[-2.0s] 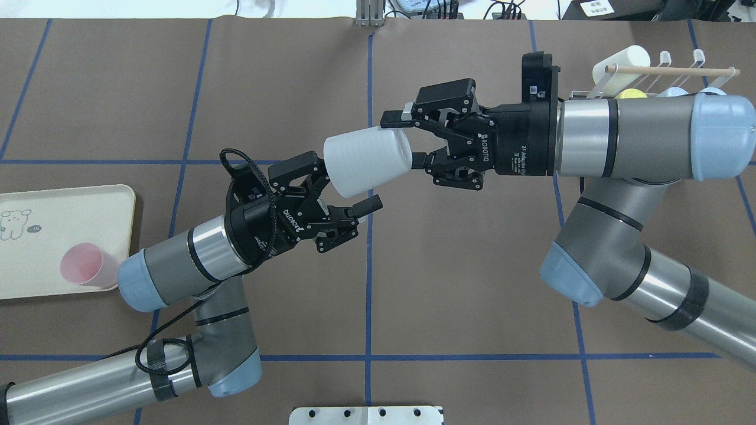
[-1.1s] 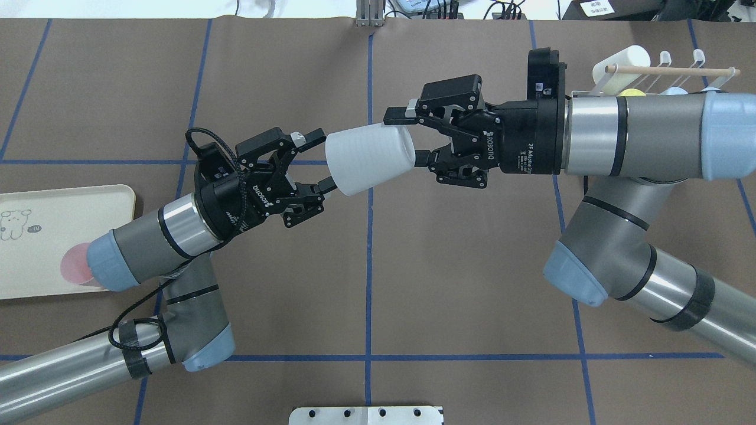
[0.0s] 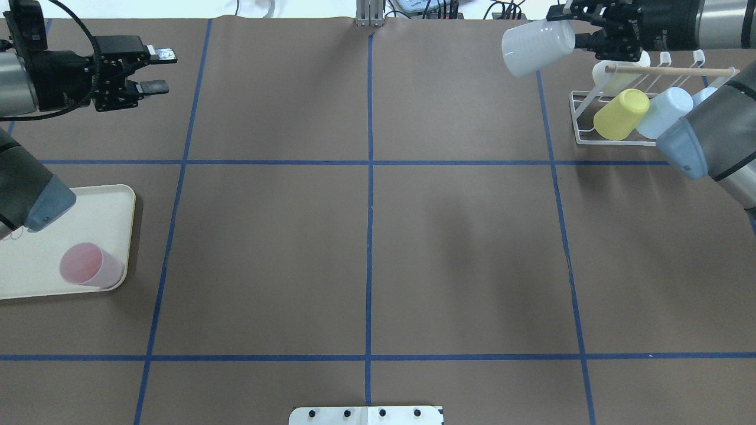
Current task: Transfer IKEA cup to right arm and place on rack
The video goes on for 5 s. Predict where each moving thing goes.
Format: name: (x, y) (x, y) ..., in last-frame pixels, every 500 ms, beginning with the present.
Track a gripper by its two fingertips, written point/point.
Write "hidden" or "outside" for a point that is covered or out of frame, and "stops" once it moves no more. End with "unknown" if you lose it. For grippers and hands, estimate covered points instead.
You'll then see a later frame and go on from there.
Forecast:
light grey cup: (537, 46) (609, 22) (648, 10) (667, 17) (681, 29) (684, 37) (683, 41) (670, 58) (657, 73) stops
robot's left gripper: (166, 84)/(173, 56) (108, 76)/(132, 56) (61, 75)/(96, 65) (52, 79)/(88, 69) (52, 77)/(88, 67) (53, 78)/(89, 67) (54, 77)/(90, 66) (55, 76)/(90, 66) (49, 82)/(86, 72) (18, 132)/(64, 126) (36, 201)/(86, 199)
robot's right gripper: (552, 14)/(565, 39) outside/(637, 6) outside outside (678, 8)/(706, 13) (678, 15)/(706, 20) (677, 21)/(706, 26) (670, 26)/(702, 31) (665, 23)/(701, 29) (658, 13)/(696, 21) (643, 8)/(684, 19)

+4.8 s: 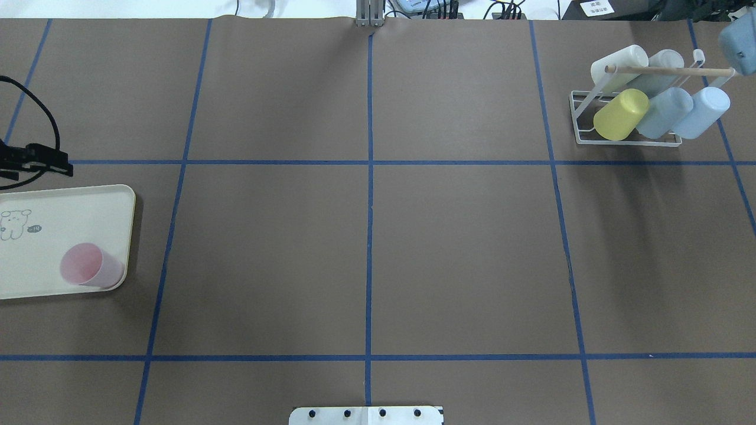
pink cup: (91, 266) (91, 266) (91, 266) (91, 266) (100, 246) (111, 224) (121, 202) (188, 168) (249, 140) (280, 114) (298, 108)
robot's left gripper: (20, 173)/(70, 170) (46, 222)/(95, 223) (40, 251)/(88, 251) (50, 268)/(91, 268) (72, 287)/(77, 287) (65, 256)/(67, 256) (99, 211)/(101, 210) (182, 176)/(184, 175) (236, 154)/(238, 153) (275, 130)/(276, 128) (299, 123)/(299, 121)
robot's right gripper: (651, 7)/(691, 17) (633, 13)/(674, 25) (618, 26)/(658, 40) (615, 32)/(655, 46) (615, 33)/(655, 47) (612, 33)/(652, 48) (568, 48)/(608, 65) (489, 86)/(528, 107) (428, 106)/(461, 136) (409, 107)/(434, 146) (398, 101)/(415, 151)

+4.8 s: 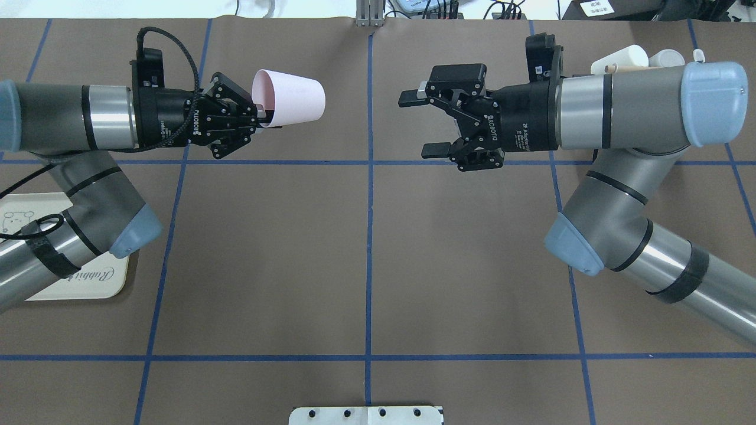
pink cup: (288, 99) (310, 119) (332, 139) (343, 146) (348, 151) (353, 159) (355, 164) (355, 166) (355, 167) (354, 168) (380, 143)
robot's left gripper: (283, 120)/(284, 118) (321, 146)/(320, 144) (338, 168)/(337, 166) (348, 170)/(347, 168) (353, 175)/(352, 173) (356, 181)/(355, 179) (357, 187)/(357, 184) (358, 187)/(357, 185) (358, 188)/(357, 185) (355, 200)/(342, 166) (317, 196)/(296, 150)
robot's right gripper: (403, 102)/(423, 149) (394, 98)/(407, 153) (389, 97)/(397, 156) (378, 114)/(386, 172) (372, 124)/(382, 179) (368, 130)/(380, 183) (369, 132)/(380, 183) (367, 135)/(378, 186) (363, 141)/(372, 182) (365, 138)/(374, 176) (416, 88)/(421, 127)

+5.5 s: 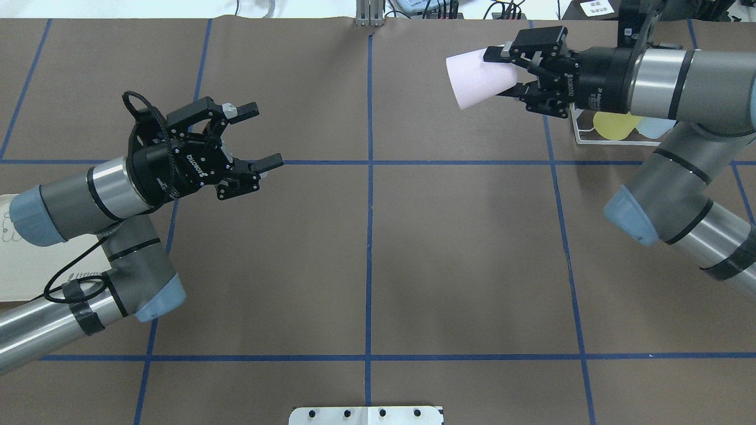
pink cup: (481, 77) (592, 20) (675, 4) (706, 17) (718, 33) (721, 39) (713, 53) (704, 67) (700, 67) (696, 67) (693, 67)
robot's left gripper: (264, 136)/(241, 91) (234, 107)/(224, 67) (206, 110)/(217, 86) (176, 102)/(195, 85) (174, 103)/(194, 86) (174, 103)/(193, 86) (174, 104)/(193, 87) (173, 103)/(192, 86) (127, 94)/(152, 83) (2, 71)/(39, 74) outside
robot's right gripper: (518, 42)/(530, 68) outside/(634, 3) outside (705, 11)/(736, 12) (710, 24)/(741, 25) (710, 31)/(742, 33) (703, 44)/(733, 44) (695, 49)/(735, 49) (691, 41)/(734, 41) (703, 42)/(745, 44) (732, 70)/outside

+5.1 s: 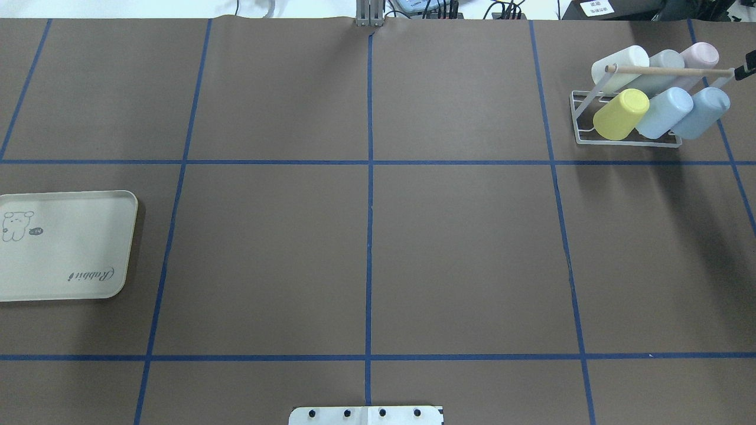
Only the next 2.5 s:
robot's right gripper: (736, 75)/outside outside outside outside stops

